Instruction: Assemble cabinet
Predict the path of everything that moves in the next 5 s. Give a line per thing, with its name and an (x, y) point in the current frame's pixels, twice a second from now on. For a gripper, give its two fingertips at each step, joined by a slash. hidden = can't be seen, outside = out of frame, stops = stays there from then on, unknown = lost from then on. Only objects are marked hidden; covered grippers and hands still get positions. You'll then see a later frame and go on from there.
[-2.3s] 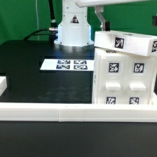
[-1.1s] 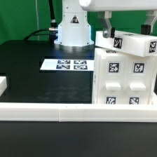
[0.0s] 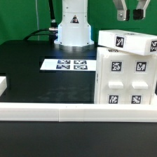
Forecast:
white cabinet top: (130, 42) (130, 42) (130, 42) (129, 43) (128, 43) (129, 43) (126, 43) (128, 43) (130, 43) (130, 44) (129, 45)
gripper: (128, 21)/(133, 21) (117, 18)/(146, 17) (118, 31)/(147, 29) (115, 40)/(145, 38) (119, 40)/(140, 38) (116, 39)/(143, 38) (114, 39)/(143, 40) (116, 38)/(139, 40) (122, 38)/(132, 40) (133, 38)/(126, 42) (133, 38)/(123, 42)

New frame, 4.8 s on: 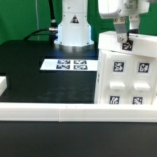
white cabinet top: (131, 44) (128, 45) stops
white cabinet body with doors: (128, 79) (126, 79) (126, 79) (126, 79) (126, 79) (126, 79) (126, 79) (126, 79) (126, 79) (126, 79) (124, 79)
gripper: (132, 38)/(124, 42) (135, 32)/(126, 35) (135, 31)/(130, 33) (124, 30)/(141, 32) (113, 30)/(150, 30) (108, 29)/(151, 28) (111, 31)/(146, 28) (119, 33)/(145, 30) (118, 40)/(146, 36) (115, 42)/(142, 39) (118, 42)/(138, 39)

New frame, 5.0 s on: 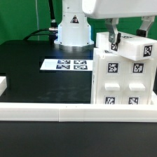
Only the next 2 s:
white cabinet top: (127, 46) (129, 46) (126, 45) (127, 45) (130, 44)
white cabinet body with doors: (124, 79) (124, 79) (125, 79) (126, 79) (127, 79)
gripper: (118, 42)/(138, 39) (114, 40)/(141, 40) (113, 39)/(142, 42) (117, 38)/(140, 42) (126, 38)/(130, 43)

